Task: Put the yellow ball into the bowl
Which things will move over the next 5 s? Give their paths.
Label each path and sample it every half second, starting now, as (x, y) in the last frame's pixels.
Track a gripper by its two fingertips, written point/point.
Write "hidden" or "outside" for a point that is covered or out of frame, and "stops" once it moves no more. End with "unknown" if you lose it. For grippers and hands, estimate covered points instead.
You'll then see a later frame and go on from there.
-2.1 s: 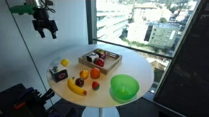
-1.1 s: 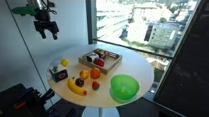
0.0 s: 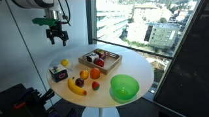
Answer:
gripper: (64, 46)/(54, 44) (67, 50)/(56, 49) (67, 51)/(57, 51) (67, 52)/(56, 52) (67, 56)/(57, 55) (68, 57)/(58, 57) (69, 60)/(59, 59) (69, 62)/(59, 61) (67, 64)/(61, 63) (68, 63)/(61, 63) (68, 60)/(61, 60)

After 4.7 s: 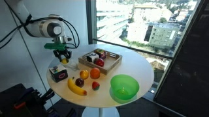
yellow lemon-shaped ball: (65, 61) (66, 57) (67, 54) (71, 51) (76, 50) (81, 50) (84, 49) (85, 48) (86, 48) (88, 49) (94, 53)
gripper: (68, 62)/(62, 62) (67, 60)/(61, 59) (68, 56)/(62, 55) (72, 52)/(67, 51) (77, 52)/(71, 50) (81, 52)/(76, 49) (85, 51)/(80, 48) (85, 51)/(80, 48) (85, 51)/(80, 48) (88, 52)/(83, 48) (93, 56)/(89, 52)

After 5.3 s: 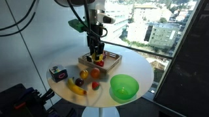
yellow lemon-shaped ball: (97, 57) (102, 62) (109, 66) (114, 70) (116, 74) (117, 80) (120, 84) (123, 88) (125, 90) (124, 89) (123, 89)
gripper: (97, 60)/(92, 56) (102, 65)/(98, 60) (108, 69)/(105, 64) (112, 74)/(109, 68) (115, 78)/(111, 72) (115, 83)/(112, 76) (114, 87)/(111, 80) (115, 88)/(111, 78) (115, 82)/(110, 72) (111, 70)/(106, 61) (106, 59)/(100, 52)

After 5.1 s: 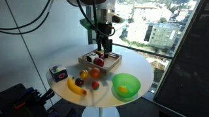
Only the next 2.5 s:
gripper: (105, 58)/(99, 51) (99, 49)/(92, 44) (91, 42)/(83, 37) (86, 35)/(77, 32) (83, 26)/(73, 24) (82, 20)/(72, 18)

